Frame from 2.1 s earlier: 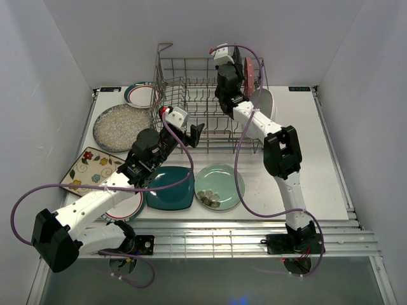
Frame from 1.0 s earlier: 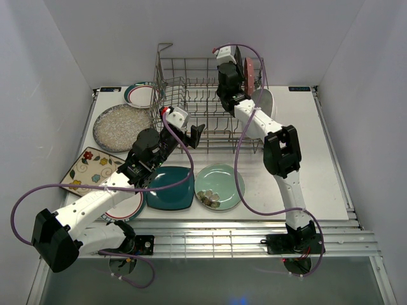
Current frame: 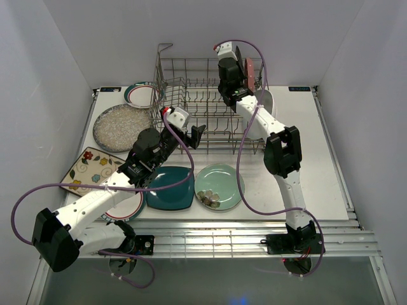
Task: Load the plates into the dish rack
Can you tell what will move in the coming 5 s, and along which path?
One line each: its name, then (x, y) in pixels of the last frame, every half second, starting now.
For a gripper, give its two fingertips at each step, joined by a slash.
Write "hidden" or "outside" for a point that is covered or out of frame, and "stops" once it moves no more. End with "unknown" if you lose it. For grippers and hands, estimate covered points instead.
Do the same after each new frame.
dark patterned square plate: (238, 73) (238, 75) (237, 79) (237, 81) (237, 81) hidden (236, 83) stops
robot's left gripper: (186, 113)/(205, 125) (186, 114)/(205, 126) (187, 114)/(205, 126) (187, 114)/(206, 127) (187, 114)/(206, 127) (187, 115)/(206, 127) (194, 117)/(212, 134) (209, 129)/(224, 148) (221, 143)/(232, 165) (230, 155)/(237, 178) (232, 159)/(238, 182)
robot's right gripper: (240, 67)/(241, 67) (239, 69)/(240, 69) (233, 73)/(239, 71) (235, 77)/(244, 74) (239, 75)/(248, 73) (237, 74)/(249, 72) (235, 82)/(257, 79) (247, 107)/(270, 104) (256, 127)/(277, 126) (255, 153)/(272, 156) (241, 176)/(254, 181)

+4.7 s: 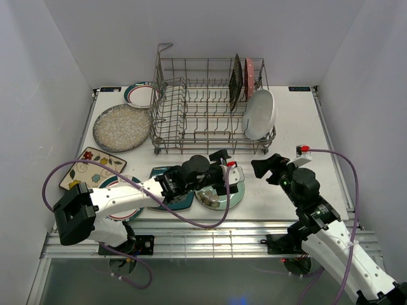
mint green flower plate: (219, 187) (219, 187) (219, 187) (219, 187) (219, 187) (217, 186) (217, 186) (220, 187) (226, 188) (228, 188) (232, 189)
robot's left gripper: (231, 158)/(237, 181) (232, 159)/(238, 183) (232, 159)/(238, 182) (231, 159)/(238, 182) (231, 158)/(238, 182) (231, 157)/(237, 181) (230, 157)/(237, 180) (229, 157)/(237, 180) (225, 150)/(235, 172) (212, 136)/(228, 156) (203, 127)/(221, 144)
robot's right gripper: (252, 161)/(267, 165) (239, 179)/(252, 184) (237, 183)/(248, 188) (234, 184)/(241, 188) (235, 185)/(240, 188) (235, 185)/(238, 187) (236, 186)/(236, 186) (244, 183)/(244, 183) (249, 188)/(249, 188) (250, 189)/(250, 189) (253, 187)/(253, 187)

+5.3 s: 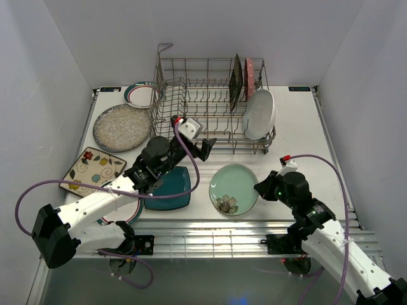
mint green flower plate: (234, 189) (236, 183) (238, 173) (241, 157) (244, 138) (246, 121) (246, 103) (246, 95) (247, 95) (246, 96) hidden
robot's right gripper: (255, 186)/(255, 186) (258, 180)/(258, 180) (263, 167)/(263, 167) (265, 153)/(266, 153) (269, 135)/(270, 135) (270, 116)/(270, 117) (268, 97)/(268, 97) (271, 90)/(271, 90) (262, 89)/(262, 89) (261, 87)/(261, 87) (258, 87)/(258, 87)

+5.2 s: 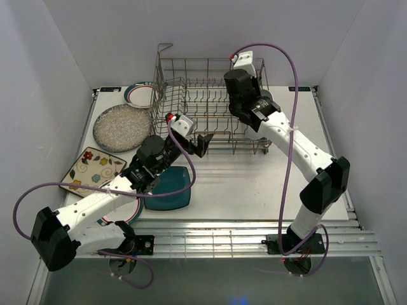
robot's right gripper: (257, 88)/(257, 88) (254, 91)/(254, 91) (254, 99)/(254, 99) (251, 101)/(251, 101) (251, 102)/(251, 102) (251, 106)/(251, 106) (252, 106)/(252, 106) (253, 106)/(256, 105) (254, 101)/(258, 101) (244, 120)/(249, 119) (235, 144)/(240, 143)

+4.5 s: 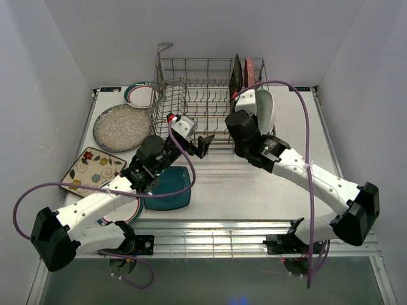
robot's left gripper: (194, 119)/(213, 135) (194, 119)/(213, 135) (193, 118)/(212, 134) (202, 106)/(221, 125) (211, 98)/(227, 118) (196, 147)/(207, 171) (188, 167)/(195, 190) (178, 168)/(187, 189) (170, 162)/(183, 181) (166, 160)/(182, 179) (165, 159)/(181, 178)
robot's right gripper: (244, 120)/(249, 119) (235, 144)/(240, 143) (233, 165)/(238, 165) (249, 176)/(253, 176) (249, 180)/(254, 180) (236, 183)/(243, 181) (223, 193)/(231, 191) (214, 199)/(221, 199) (195, 199)/(200, 199) (188, 197)/(194, 198) (185, 197)/(191, 199)

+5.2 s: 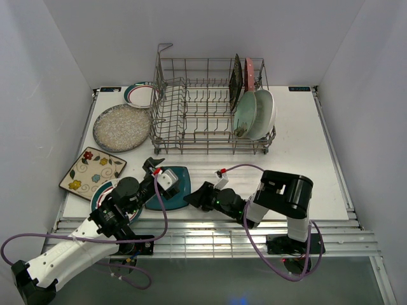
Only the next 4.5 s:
teal square plate: (167, 188) (167, 188) (167, 188) (170, 190) (176, 190) (180, 188) (182, 186) (181, 183) (177, 171) (173, 139)
white plate with green and red rim: (117, 202) (117, 202) (117, 202) (117, 203) (119, 204) (124, 207) stops
robot's left gripper: (165, 159)/(181, 178) (165, 159)/(181, 178) (165, 159)/(180, 177) (164, 159)/(180, 178) (159, 157)/(177, 174) (154, 155)/(173, 170) (149, 153)/(169, 167) (144, 150)/(166, 162) (135, 143)/(160, 154) (127, 141)/(153, 150)
robot's right gripper: (183, 197)/(189, 199) (180, 196)/(185, 197) (182, 197)/(183, 197) (187, 198)/(187, 198) (194, 197)/(194, 197) (198, 194)/(198, 194) (199, 192)/(200, 192) (200, 188)/(201, 188) (197, 176)/(198, 175) (194, 145)/(195, 145)

